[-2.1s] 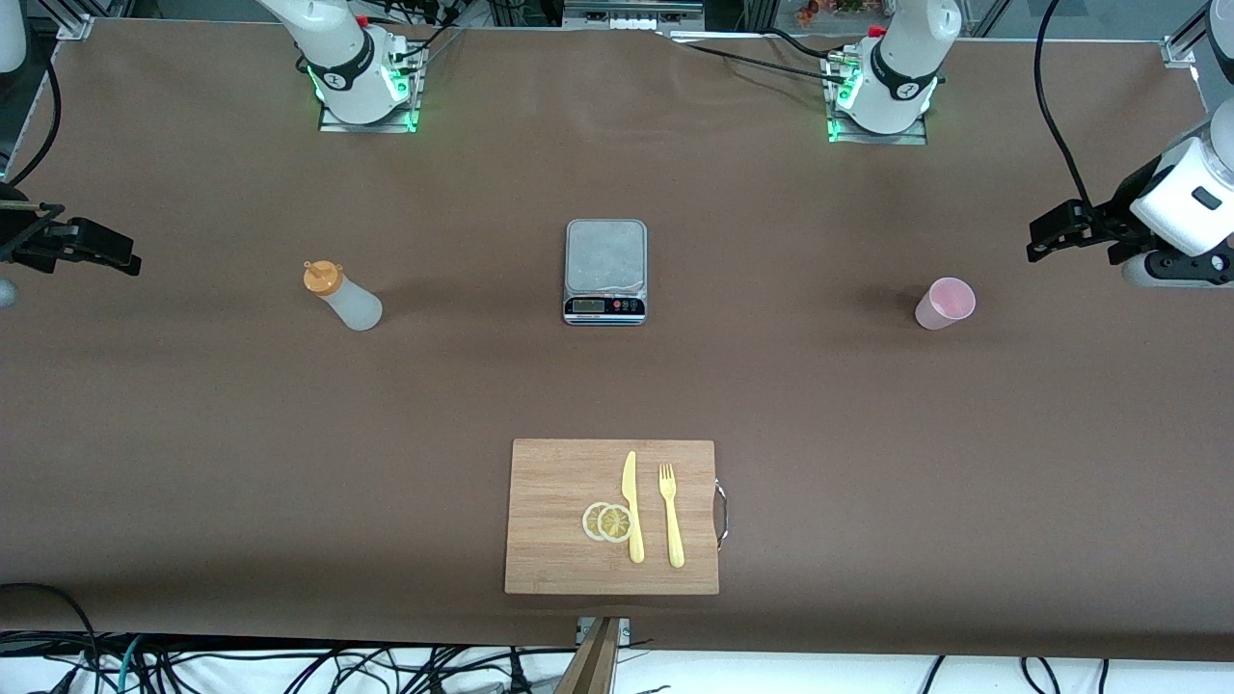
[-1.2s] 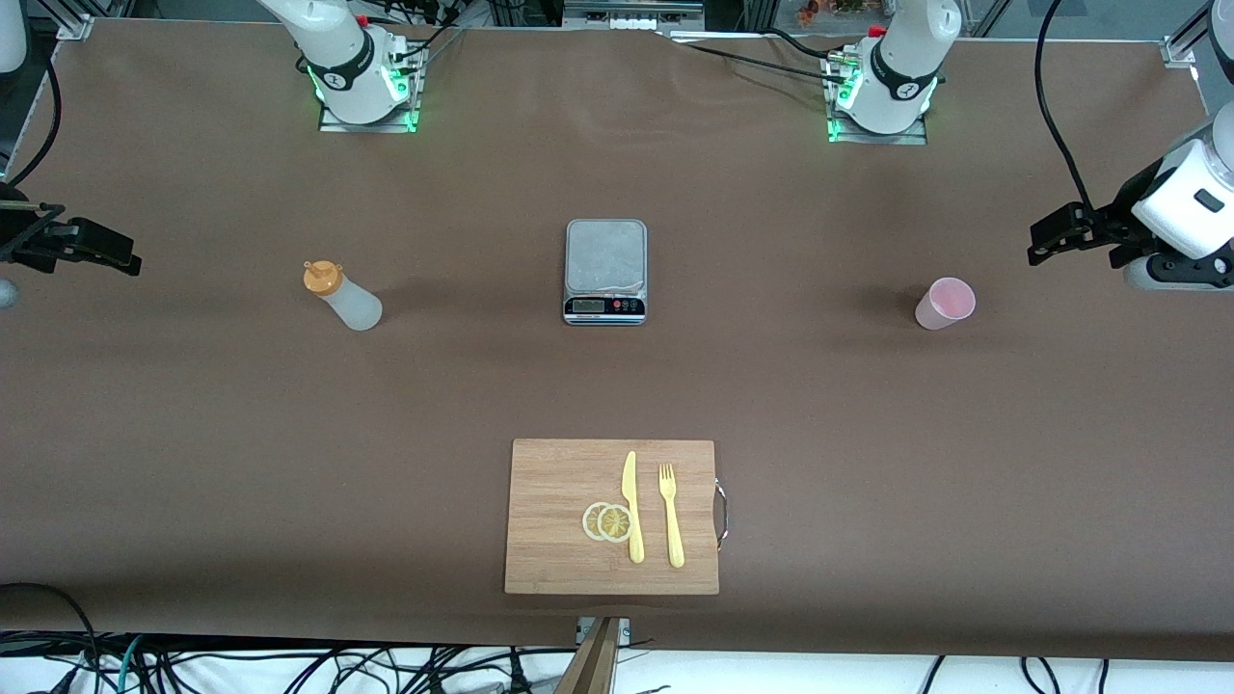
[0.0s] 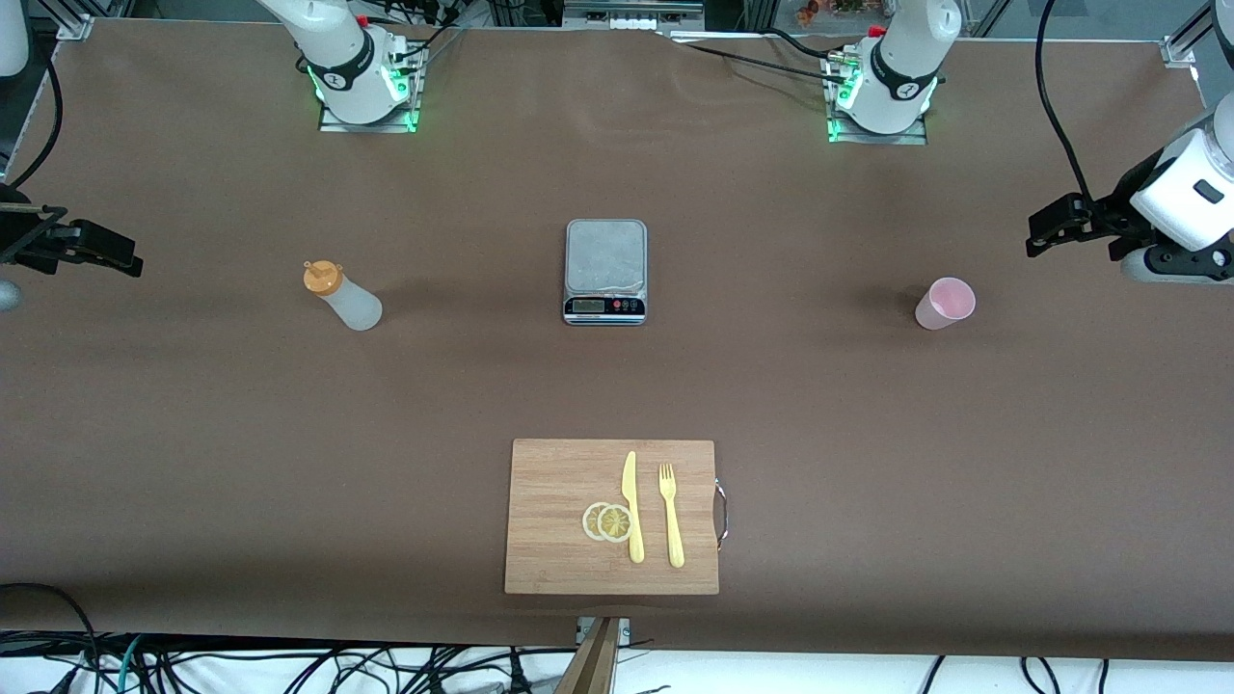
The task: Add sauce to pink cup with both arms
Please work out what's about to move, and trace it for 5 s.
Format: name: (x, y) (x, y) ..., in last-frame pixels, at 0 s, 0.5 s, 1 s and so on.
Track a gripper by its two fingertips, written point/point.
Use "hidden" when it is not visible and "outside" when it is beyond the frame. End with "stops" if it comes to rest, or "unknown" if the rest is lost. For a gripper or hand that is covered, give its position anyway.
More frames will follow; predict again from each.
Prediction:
pink cup: (945, 303) (945, 303) (945, 303) (945, 303) (945, 303) (944, 303) (940, 304) (934, 304) (805, 273) (668, 244) hidden
robot's left gripper: (1032, 249)/(1107, 251) (1035, 248)/(1110, 249) (1028, 253)/(1100, 253) (1000, 281)/(1061, 282) (970, 298)/(1022, 309) (954, 303)/(999, 319) (960, 309)/(972, 314) (958, 311)/(960, 311) (852, 288)/(854, 289) (676, 251)/(678, 251) (631, 233)/(632, 233)

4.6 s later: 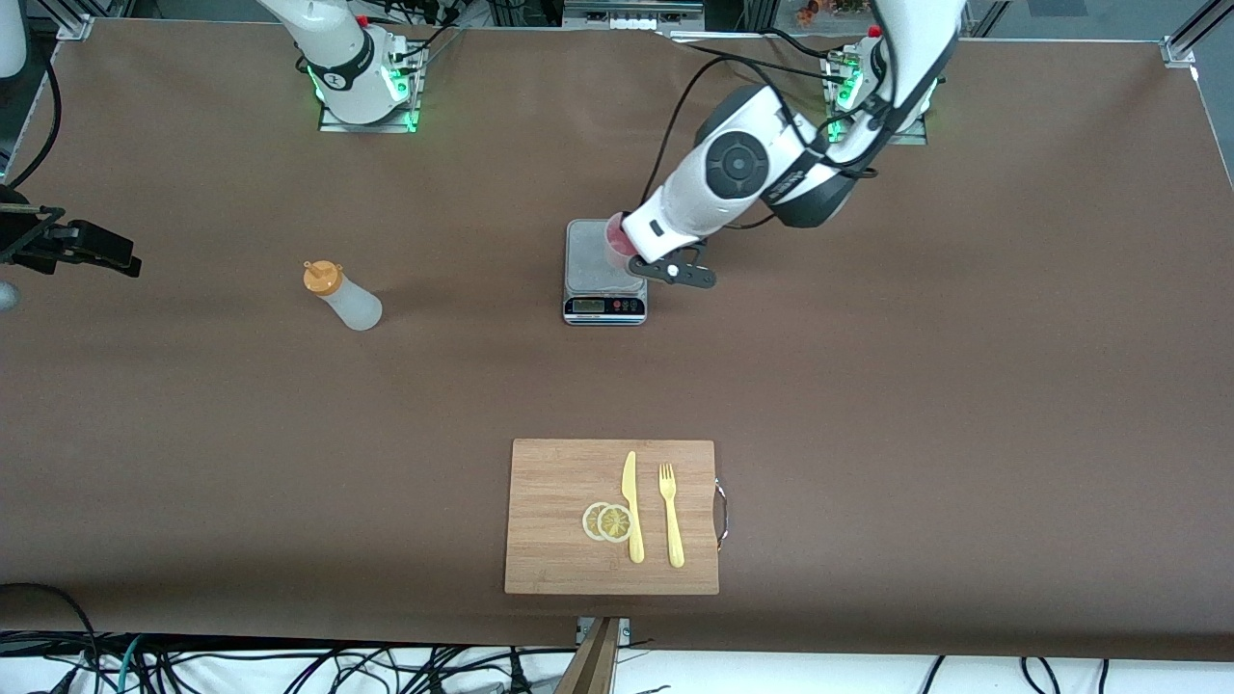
robot's left gripper: (647, 242)/(649, 242) (628, 235)/(630, 235) (613, 238)/(639, 241) (607, 218)/(660, 224) (697, 190)/(765, 192) (833, 209)/(907, 219) (991, 240)/(1069, 249) (992, 229)/(1068, 237) stops
robot's right gripper: (55, 267)/(133, 269) (54, 267)/(133, 269) (55, 267)/(134, 270) (91, 283)/(165, 285) (101, 279)/(172, 272) (109, 304)/(156, 269) (183, 336)/(195, 286) (229, 343)/(230, 287) (267, 329)/(262, 275) (306, 329)/(301, 278) (315, 321)/(314, 272)

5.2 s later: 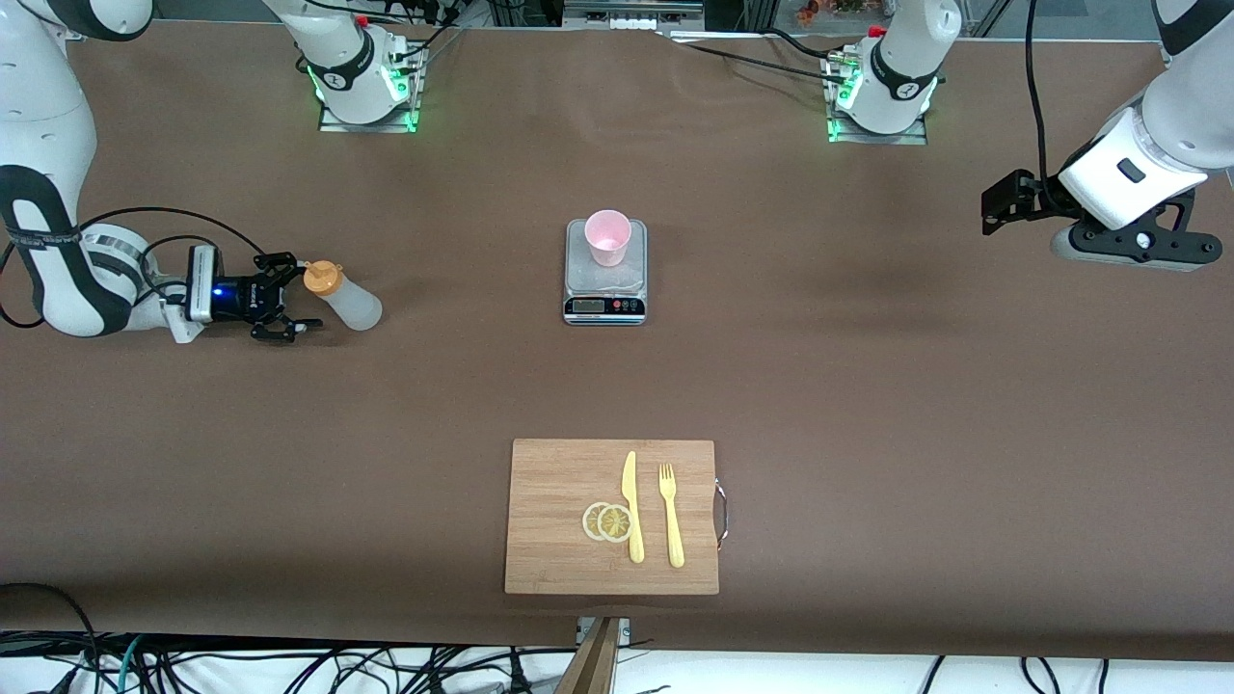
sauce bottle with orange cap: (343, 295) (343, 295) (347, 295) (349, 298) (351, 301) (360, 308) (388, 322) (442, 315) (476, 292) (501, 266) (520, 250)
robot's right gripper: (322, 320)/(322, 272) (340, 321)/(340, 273) (368, 321)/(366, 273) (379, 315)/(377, 279) (381, 311)/(380, 288) (389, 315)/(388, 299) (418, 334)/(415, 316) (468, 328)/(466, 310) (494, 298)/(494, 280) (503, 270)/(505, 252) (521, 255)/(524, 237)

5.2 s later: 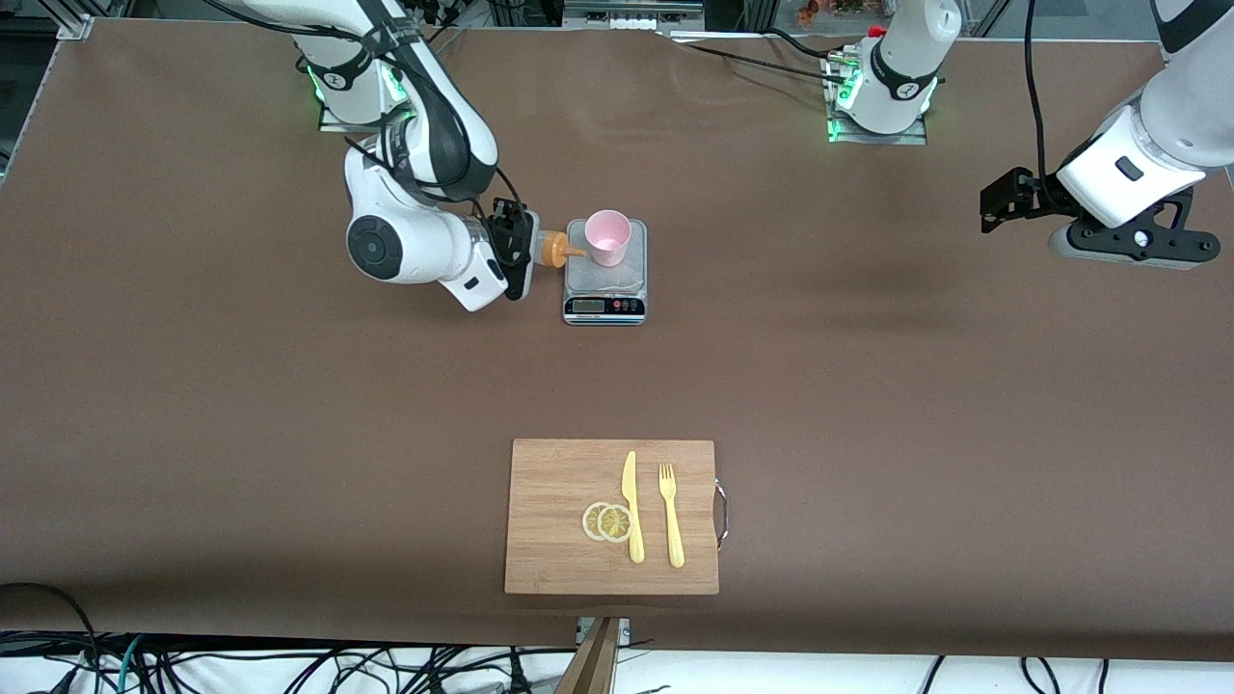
sauce bottle with orange cap: (524, 247) (538, 239) (531, 237) (531, 230) (532, 226) stops

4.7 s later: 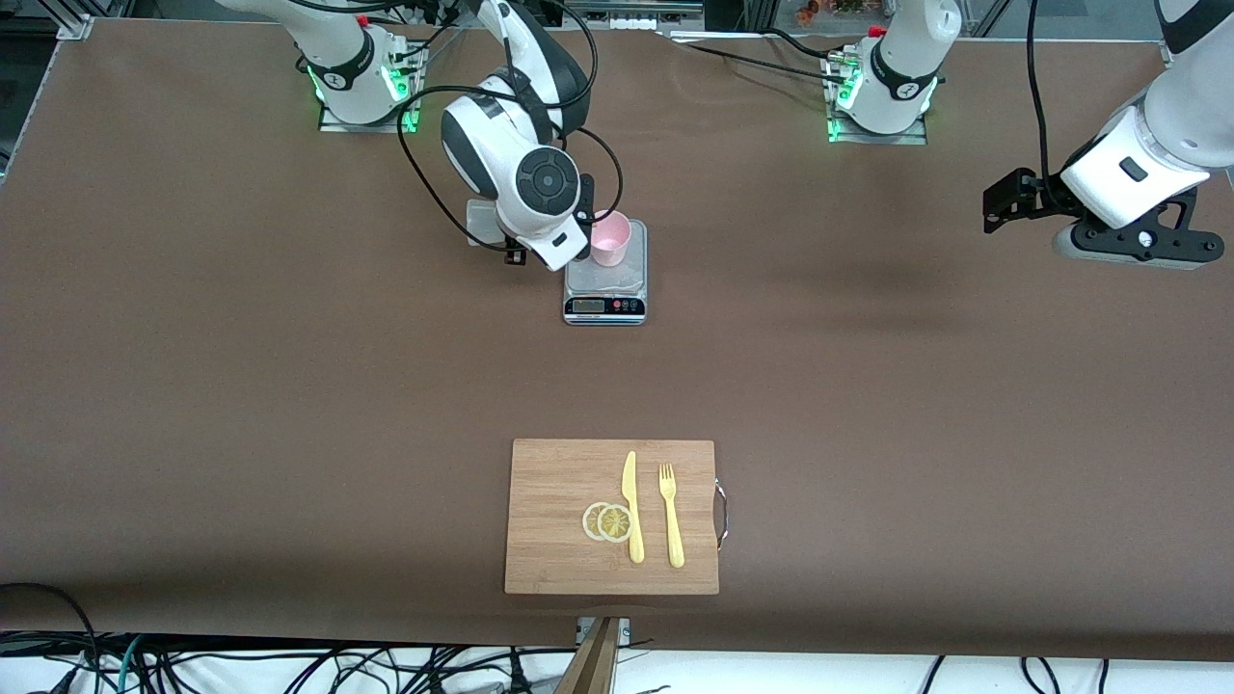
sauce bottle with orange cap: (528, 220) (530, 220) (531, 226) (533, 233) (530, 242) (500, 261) (447, 285) (398, 290) (360, 288) (351, 285) (351, 284)
robot's right gripper: (511, 238)/(513, 220) (511, 236)/(512, 218) (514, 243)/(515, 226) (521, 252)/(521, 234) (522, 258)/(522, 240) (499, 279)/(497, 260) (448, 303)/(444, 285) (413, 305)/(407, 287) (390, 297)/(382, 280) (382, 286)/(374, 271) (377, 283)/(370, 269)

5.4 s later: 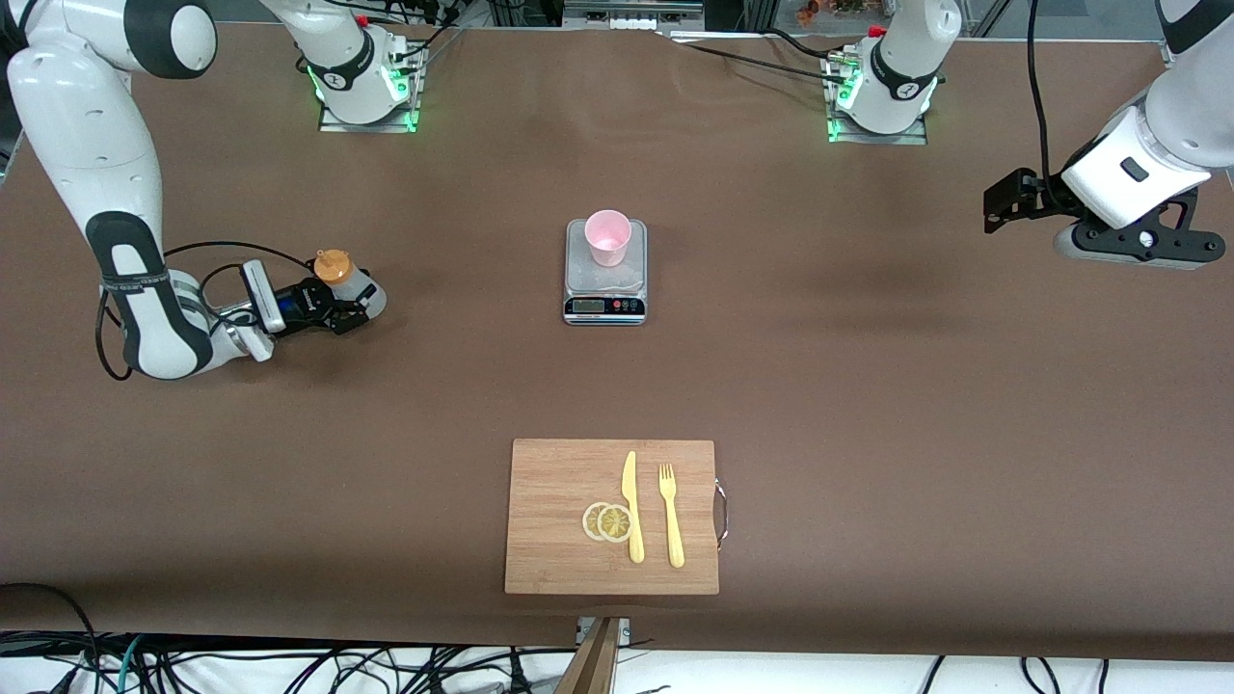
robot's right gripper: (381, 284)/(375, 269) (382, 284)/(377, 270) (382, 299)/(367, 261) (374, 306)/(357, 262) (332, 317)/(319, 270) (280, 340)/(270, 287) (252, 376)/(247, 319) (228, 397)/(241, 341) (199, 385)/(238, 337) (140, 370)/(195, 323) (35, 354)/(114, 313)

